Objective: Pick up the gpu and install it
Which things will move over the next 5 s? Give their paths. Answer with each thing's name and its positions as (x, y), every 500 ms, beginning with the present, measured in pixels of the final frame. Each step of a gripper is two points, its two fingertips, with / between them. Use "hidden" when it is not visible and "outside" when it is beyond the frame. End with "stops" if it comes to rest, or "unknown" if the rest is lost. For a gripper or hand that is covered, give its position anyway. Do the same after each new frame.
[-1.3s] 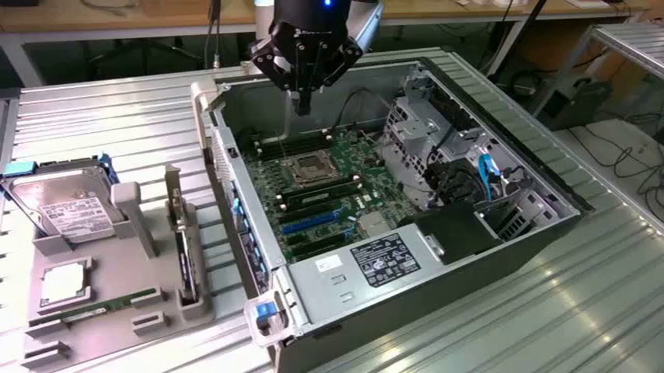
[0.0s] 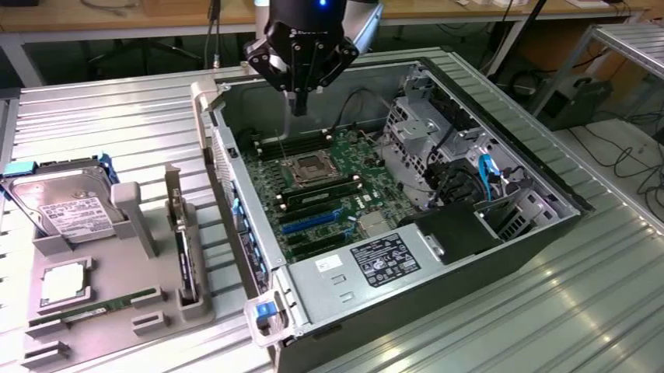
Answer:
gripper: (299, 111)/(299, 111) (298, 111)/(298, 111) (297, 111)/(297, 111) (296, 111)/(296, 111) (295, 112)/(294, 112) (293, 112)/(293, 112) (291, 112)/(290, 112) (288, 113)/(288, 113) stops

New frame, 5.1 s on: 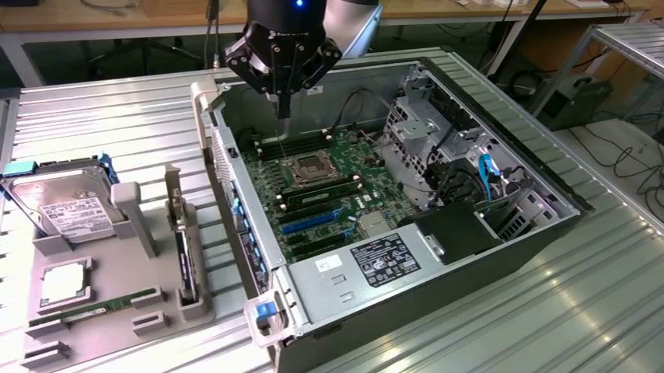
gripper: (283, 114)/(282, 114) (282, 114)/(281, 114) (281, 114)/(280, 114) (279, 114)/(279, 114) (278, 114)/(278, 114) (277, 115)/(276, 115) (274, 115)/(274, 115) (272, 115)/(272, 115) (270, 116)/(270, 116) (267, 116)/(267, 116) (264, 117)/(264, 117)

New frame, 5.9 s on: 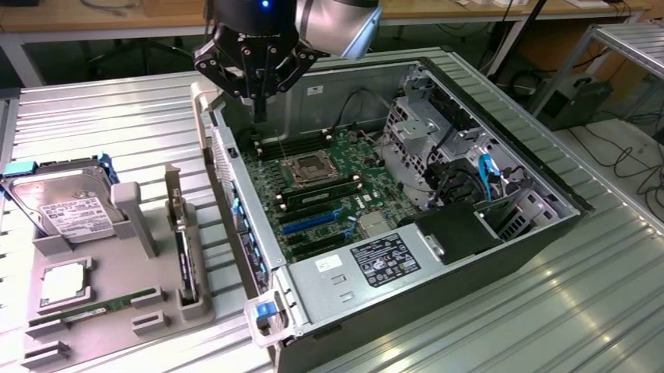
gripper: (260, 117)/(259, 117) (243, 120)/(243, 120) (240, 121)/(239, 121) (237, 121)/(237, 121) (234, 122)/(234, 122) (230, 122)/(230, 122) (225, 123)/(225, 123) (221, 124)/(220, 124) (217, 125)/(216, 125) (213, 125)/(212, 125) (209, 126)/(209, 126)

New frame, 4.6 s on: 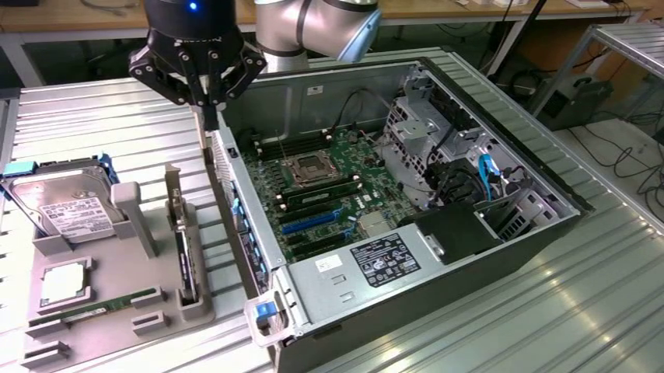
gripper: (212, 125)/(212, 125) (209, 126)/(208, 126) (205, 126)/(205, 127) (201, 127)/(201, 127) (196, 128)/(196, 128) (195, 128)/(195, 128) (195, 129)/(195, 129) (195, 130)/(195, 131) stops

